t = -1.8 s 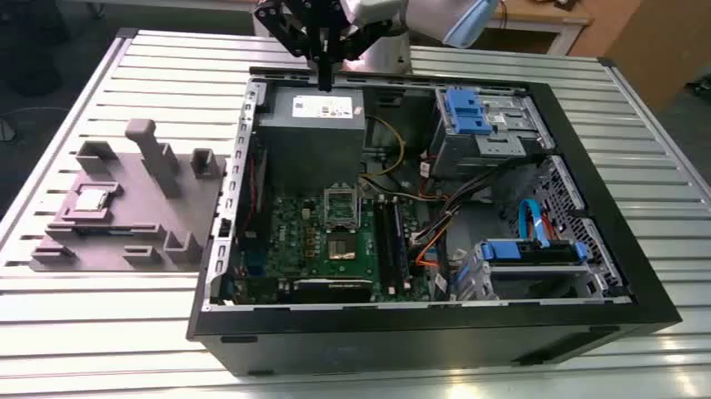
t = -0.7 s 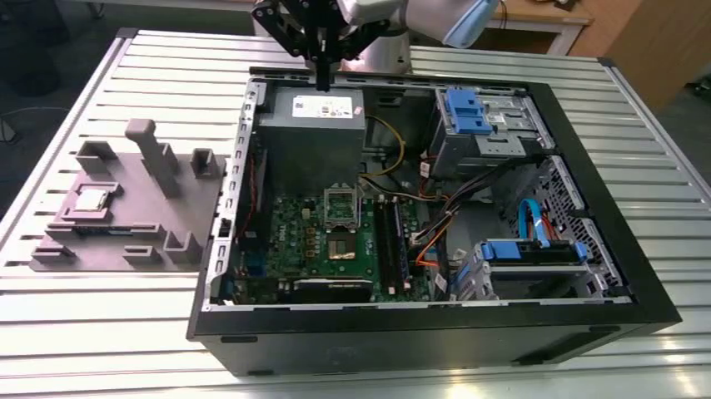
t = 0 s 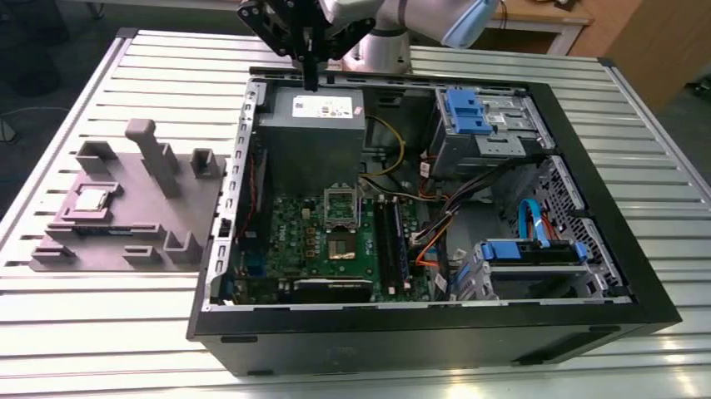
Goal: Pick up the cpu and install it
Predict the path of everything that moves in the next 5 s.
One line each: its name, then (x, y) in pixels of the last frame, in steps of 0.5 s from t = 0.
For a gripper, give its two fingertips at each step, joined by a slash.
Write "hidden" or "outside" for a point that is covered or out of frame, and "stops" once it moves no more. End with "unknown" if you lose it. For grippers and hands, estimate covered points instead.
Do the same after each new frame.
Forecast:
gripper: (314, 91)/(314, 91) (304, 91)/(304, 91) (290, 91)/(290, 91) (270, 92)/(270, 92) (252, 92)/(251, 92) (249, 92)/(249, 92) (237, 92)/(237, 92) (216, 92)/(216, 92) (195, 92)/(195, 92) (174, 92)/(174, 92) (152, 92)/(152, 92)

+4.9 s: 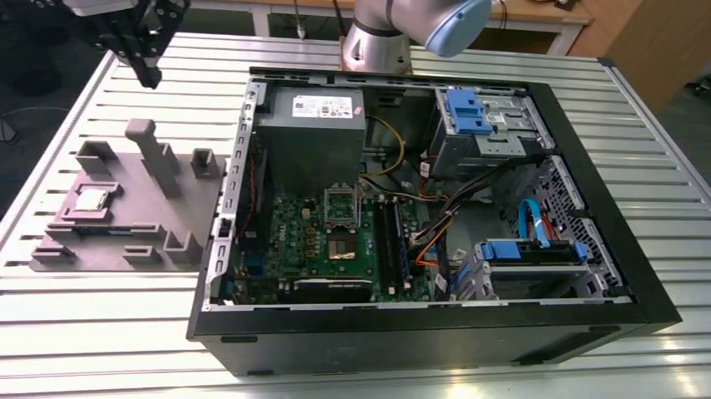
gripper: (157, 92)/(157, 92) (135, 92)/(135, 92) (113, 92)/(113, 92) (91, 92)/(91, 92) (70, 92)/(69, 92) (48, 92)/(48, 92) (47, 92)/(46, 92) (46, 92)/(46, 92) (47, 92)/(46, 92) (54, 92)/(38, 92) (62, 92)/(27, 91)

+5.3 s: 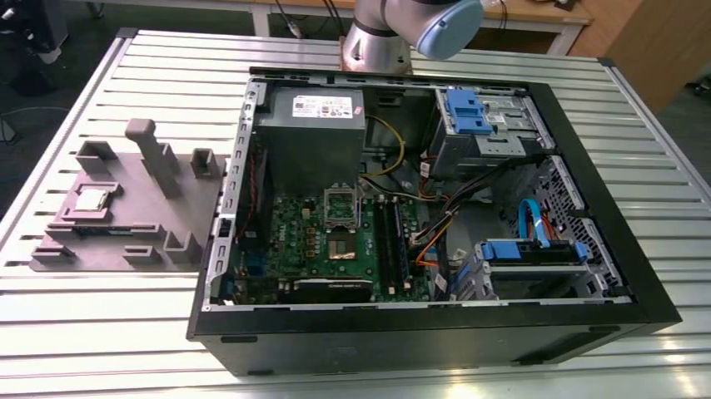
gripper: (66, 92)/(24, 91) (67, 94)/(24, 94) (67, 94)/(25, 95) (67, 94)/(25, 95) (67, 95)/(25, 95) (67, 96)/(24, 98) (70, 101)/(28, 102) (73, 107)/(32, 109) (73, 114)/(32, 116) (70, 121)/(30, 122) (71, 127)/(31, 128)

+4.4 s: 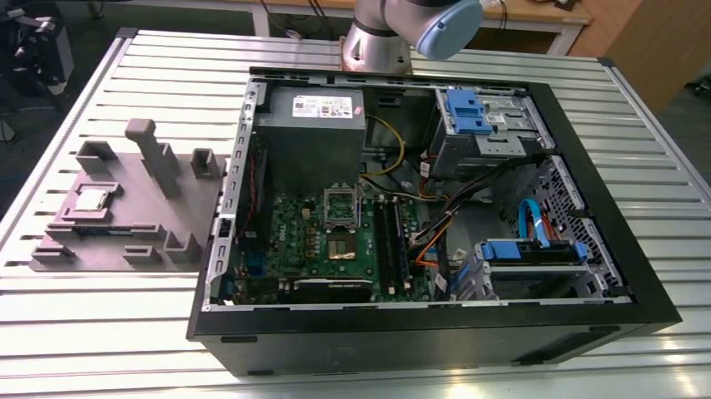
gripper: (71, 119)/(30, 121) (70, 126)/(31, 127) (73, 131)/(34, 132) (74, 132)/(35, 133) (77, 131)/(31, 132) (77, 132)/(32, 133) (82, 137)/(32, 138) (87, 144)/(32, 146) (90, 150)/(36, 151) (94, 155)/(40, 156) (94, 155)/(41, 156)

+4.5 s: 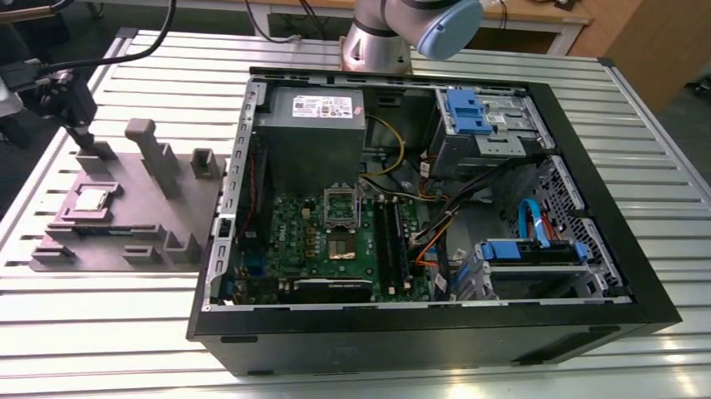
gripper: (94, 155)/(40, 156) (94, 155)/(41, 156) (94, 155)/(41, 157) (95, 156)/(41, 157) (98, 160)/(46, 161) (101, 165)/(50, 165) (104, 170)/(54, 170) (107, 175)/(56, 176) (110, 179)/(60, 180) stops

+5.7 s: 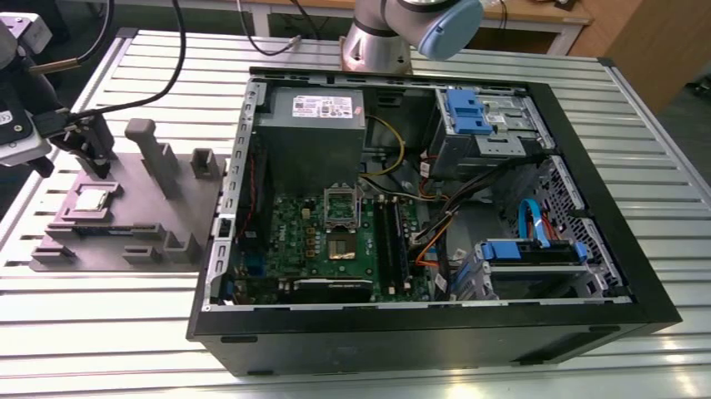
gripper: (111, 181)/(62, 182) (113, 184)/(65, 185) (114, 188)/(66, 189) (116, 192)/(69, 193) (118, 196)/(72, 196) (119, 200)/(74, 200) (121, 203)/(76, 203) stops

